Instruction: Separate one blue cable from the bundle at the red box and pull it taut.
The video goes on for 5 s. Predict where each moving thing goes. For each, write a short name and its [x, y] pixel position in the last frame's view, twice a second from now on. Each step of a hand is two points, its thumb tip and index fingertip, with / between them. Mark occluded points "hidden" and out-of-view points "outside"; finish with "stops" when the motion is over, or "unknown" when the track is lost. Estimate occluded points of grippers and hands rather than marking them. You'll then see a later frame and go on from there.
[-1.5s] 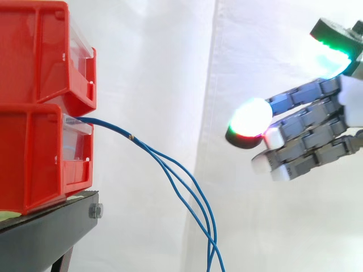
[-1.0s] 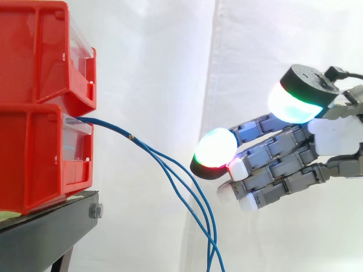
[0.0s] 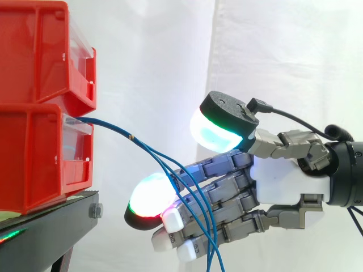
blue cable with yellow mark: [180, 165] [180, 165] [180, 165] [180, 165] [186, 161] [196, 153] [209, 143] [208, 146] [199, 147] [210, 145] [208, 151]
blue cable: [170, 177] [170, 177] [170, 177] [170, 177] [171, 175] [178, 169] [188, 162] [200, 160] [197, 156] [205, 154] [200, 157]
blue cable: [174, 173] [174, 173] [174, 173] [174, 173] [179, 169] [189, 161] [202, 151] [203, 151] [196, 149] [207, 146] [205, 152]
five-fingered robot hand: [201, 138]/[147, 185] [193, 135]/[140, 177] [186, 132]/[132, 170] [181, 122]/[128, 157] [181, 119]/[128, 153] [179, 112]/[132, 145] [177, 102]/[137, 135] [172, 121]/[150, 132] [176, 125]/[158, 133] [181, 122]/[164, 132] [178, 125]/[167, 139]

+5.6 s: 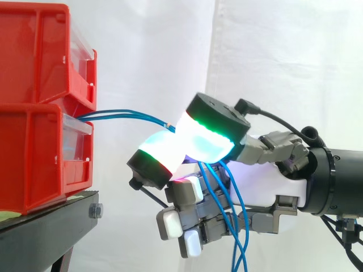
blue cable with yellow mark: [207, 151] [212, 148] [211, 148] [209, 150] [207, 153] [206, 154] [206, 156] [203, 159] [207, 155] [209, 154] [210, 153]
blue cable: [196, 157] [203, 156] [202, 155] [200, 157] [197, 160] [195, 161] [194, 162] [197, 162] [201, 161] [203, 159] [207, 158]
blue cable: [199, 152] [209, 151] [207, 151] [202, 153] [204, 156] [202, 158] [201, 159] [201, 158] [206, 156] [207, 154] [208, 153]
five-fingered robot hand: [185, 146]/[168, 139] [186, 136]/[171, 139] [180, 128]/[170, 138] [182, 134]/[171, 140] [175, 124]/[169, 145] [177, 138]/[168, 146] [178, 129]/[165, 145] [175, 137]/[168, 145] [186, 153]/[170, 143] [178, 132]/[172, 143] [178, 128]/[177, 142]

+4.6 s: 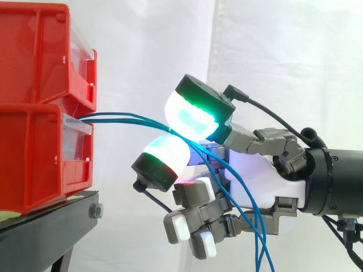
blue cable with yellow mark: [209, 154] [210, 153] [210, 152] [210, 152] [212, 151] [211, 153] [210, 154] [210, 153] [207, 155] [200, 153] [204, 155]
blue cable: [204, 158] [207, 159] [208, 158] [208, 158] [212, 158] [210, 159] [209, 160] [209, 160] [207, 163] [192, 158] [195, 159]
blue cable: [208, 153] [209, 153] [209, 152] [209, 151] [209, 151] [208, 154] [208, 154] [208, 154] [205, 155] [198, 153] [202, 154]
five-fingered robot hand: [175, 126]/[173, 143] [179, 129]/[178, 142] [176, 127]/[178, 142] [172, 124]/[176, 142] [172, 124]/[179, 141] [175, 126]/[178, 142] [180, 128]/[177, 142] [184, 131]/[176, 142] [183, 136]/[169, 142] [172, 133]/[162, 142] [175, 129]/[164, 142]

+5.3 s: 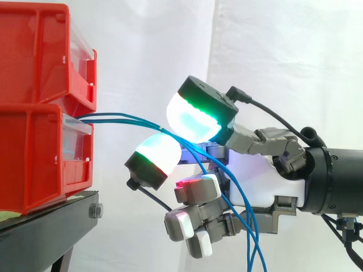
blue cable with yellow mark: [206, 155] [202, 156] [200, 143] [203, 143] [207, 144] [210, 144] [199, 144] [212, 148] [206, 154] [202, 157] [199, 159]
blue cable: [197, 160] [199, 160] [198, 147] [200, 148] [202, 149] [205, 151] [195, 152] [207, 158] [198, 158] [196, 160] [195, 163]
blue cable: [204, 154] [200, 156] [197, 144] [201, 144] [204, 144] [208, 143] [196, 147] [209, 150] [204, 154] [200, 156] [197, 159]
five-fingered robot hand: [177, 127]/[164, 142] [172, 130]/[164, 141] [179, 119]/[170, 126] [176, 117]/[168, 127] [174, 116]/[166, 128] [172, 114]/[163, 130] [175, 123]/[164, 130] [192, 148]/[168, 133] [170, 117]/[164, 140] [171, 127]/[166, 143] [173, 137]/[167, 147]

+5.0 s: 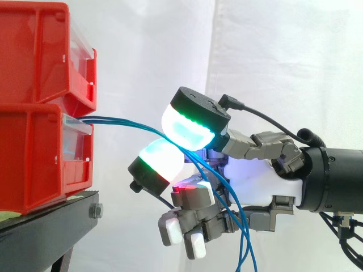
blue cable with yellow mark: [199, 159] [203, 156] [207, 152] [211, 148] [207, 149] [204, 149] [201, 150] [200, 150] [199, 150] [200, 145] [201, 141]
blue cable: [195, 163] [197, 161] [200, 160] [203, 158] [192, 165] [180, 172] [173, 176] [173, 176] [174, 176] [172, 177] [171, 177]
blue cable: [197, 159] [200, 157] [203, 156] [206, 154] [193, 160] [179, 167] [171, 170] stops
five-fingered robot hand: [173, 137]/[167, 147] [175, 132]/[169, 144] [176, 128]/[171, 142] [178, 124]/[172, 139] [177, 119]/[169, 139] [176, 115]/[166, 139] [174, 115]/[165, 139] [172, 121]/[166, 139] [170, 127]/[167, 138] [174, 125]/[171, 134] [178, 122]/[175, 130]

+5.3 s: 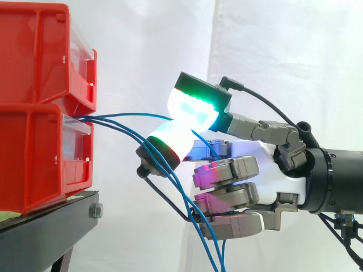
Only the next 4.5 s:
blue cable with yellow mark: [202, 139] [202, 142] [201, 145] [201, 147] [200, 148] [196, 165] [207, 170] [236, 151] [245, 150] [244, 150]
blue cable: [170, 178] [171, 177] [171, 177] [171, 177] [171, 177] [171, 178] [166, 180] [161, 182] stops
blue cable: [171, 170] [172, 170] [172, 170] [172, 170] [172, 170] [171, 170] [168, 172] [164, 173] stops
five-fingered robot hand: [181, 121]/[178, 128] [181, 124]/[179, 133] [181, 126]/[177, 136] [182, 127]/[176, 137] [183, 128]/[175, 137] [196, 157]/[185, 166] [224, 175]/[214, 182] [276, 166]/[264, 170] [295, 166]/[281, 171] [294, 153]/[282, 172]

